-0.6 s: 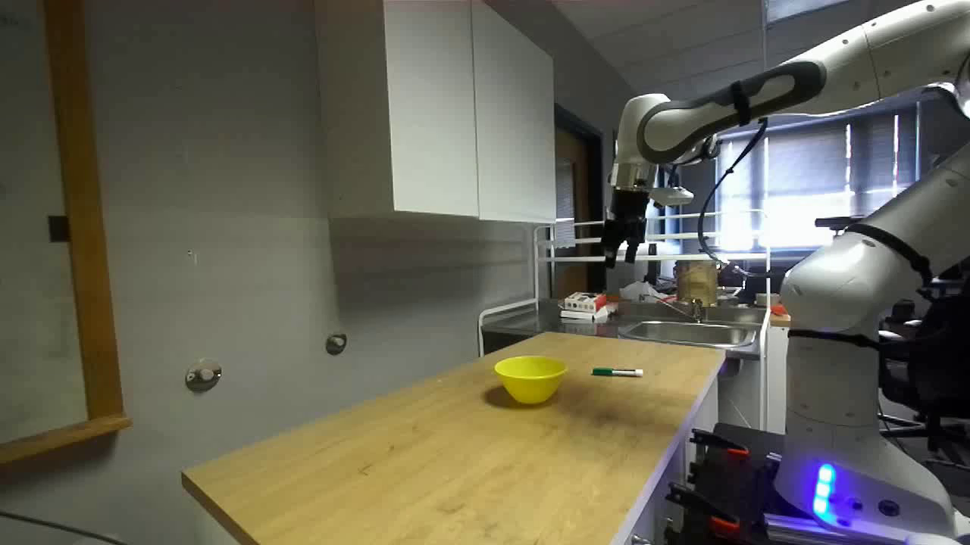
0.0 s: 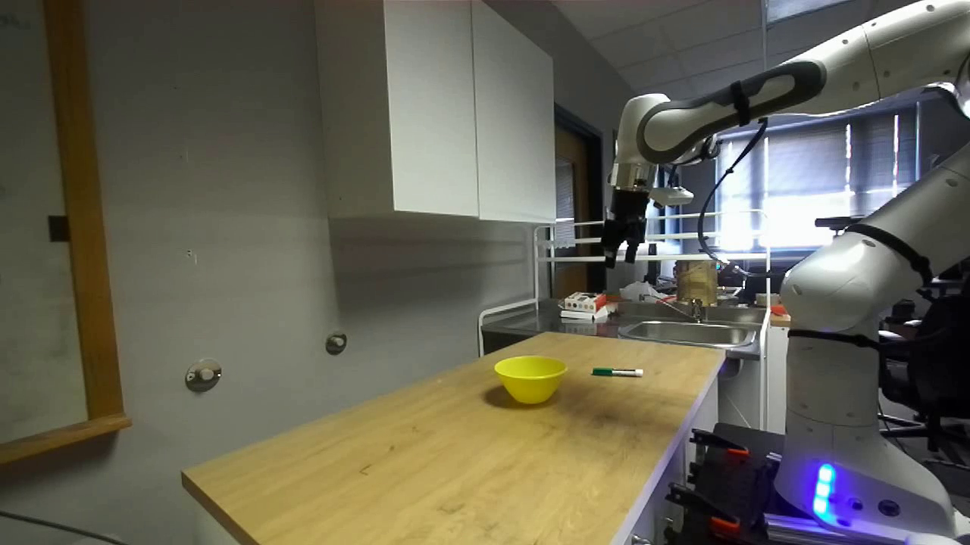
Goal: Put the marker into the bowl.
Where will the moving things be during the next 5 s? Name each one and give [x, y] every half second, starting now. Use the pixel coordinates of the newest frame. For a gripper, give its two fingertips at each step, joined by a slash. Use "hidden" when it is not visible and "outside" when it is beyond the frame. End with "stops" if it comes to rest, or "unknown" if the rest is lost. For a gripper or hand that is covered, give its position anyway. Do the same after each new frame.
green and white marker: [617, 372] [617, 372] [617, 372] [617, 372] [617, 372] [617, 372] [617, 372] [617, 372] [617, 372] [617, 372] [611, 353]
gripper: [628, 262]/[609, 267] [628, 263]/[609, 268] [619, 275]/[601, 281] [606, 304]/[592, 309] [603, 325]/[593, 331] [610, 338]/[600, 344] [610, 353]/[600, 357] [616, 358]/[608, 363] [616, 367]/[609, 372] stops

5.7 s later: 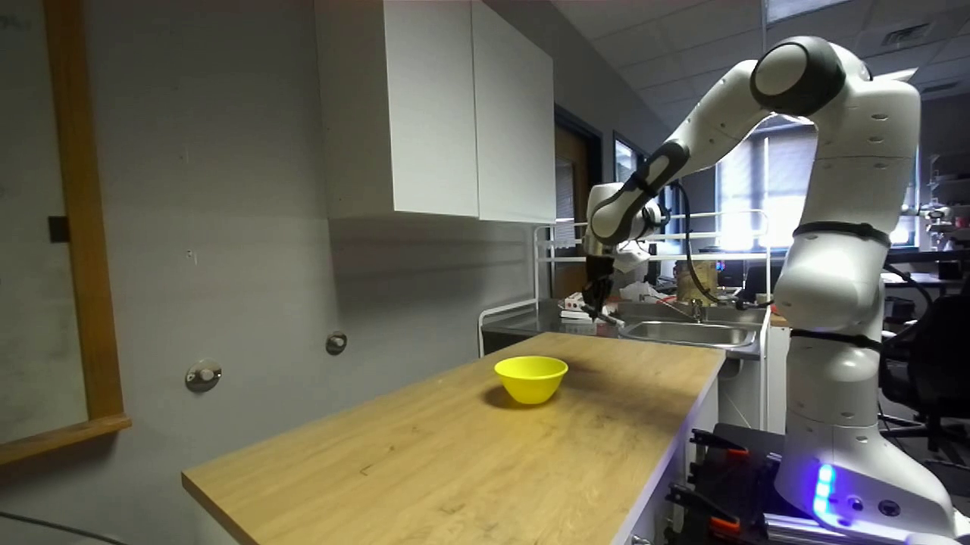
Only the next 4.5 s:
green and white marker: [602, 316] [575, 286] [553, 289] [544, 309] [536, 332] [529, 351] [524, 357] [523, 366] [529, 374] [529, 374]
gripper: [598, 316]/[595, 318] [572, 281]/[566, 282] [548, 275]/[540, 276] [537, 290]/[530, 291] [534, 322]/[527, 324] [523, 342]/[516, 344] [517, 350]/[510, 352] [522, 352]/[507, 357] [530, 344]/[501, 354] [533, 322]/[504, 331]

